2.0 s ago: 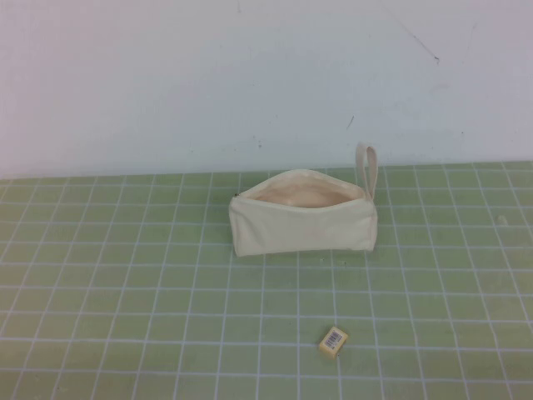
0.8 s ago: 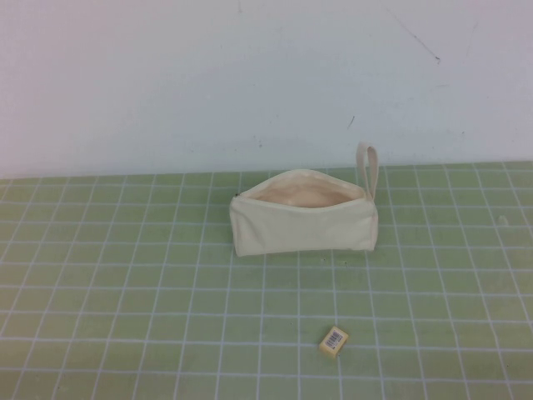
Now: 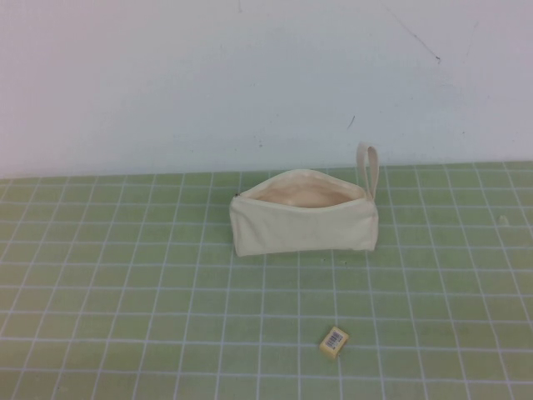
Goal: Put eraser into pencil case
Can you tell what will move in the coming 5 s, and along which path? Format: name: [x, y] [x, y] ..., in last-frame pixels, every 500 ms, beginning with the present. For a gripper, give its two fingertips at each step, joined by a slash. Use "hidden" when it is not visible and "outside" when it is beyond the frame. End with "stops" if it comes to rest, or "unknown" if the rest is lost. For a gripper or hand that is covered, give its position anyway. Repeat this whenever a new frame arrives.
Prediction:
small yellow eraser: [334, 342] [334, 342] [334, 342] [334, 342] [334, 342] [334, 342] hidden [296, 176] hidden hidden hidden
robot's right gripper: outside outside [501, 276]/[501, 275] [350, 330]/[353, 319] [327, 346]/[338, 314] [328, 356]/[338, 329] [313, 323]/[319, 304] [289, 185]/[297, 165] [304, 185]/[325, 163] [320, 144]/[326, 137] [418, 154]/[418, 153]

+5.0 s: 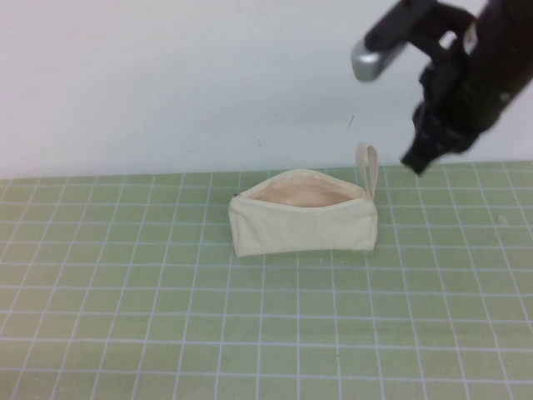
robot's right gripper: [418, 154]/[418, 153] [375, 277]/[375, 277] [392, 137]/[392, 137] outside outside outside outside outside outside outside outside

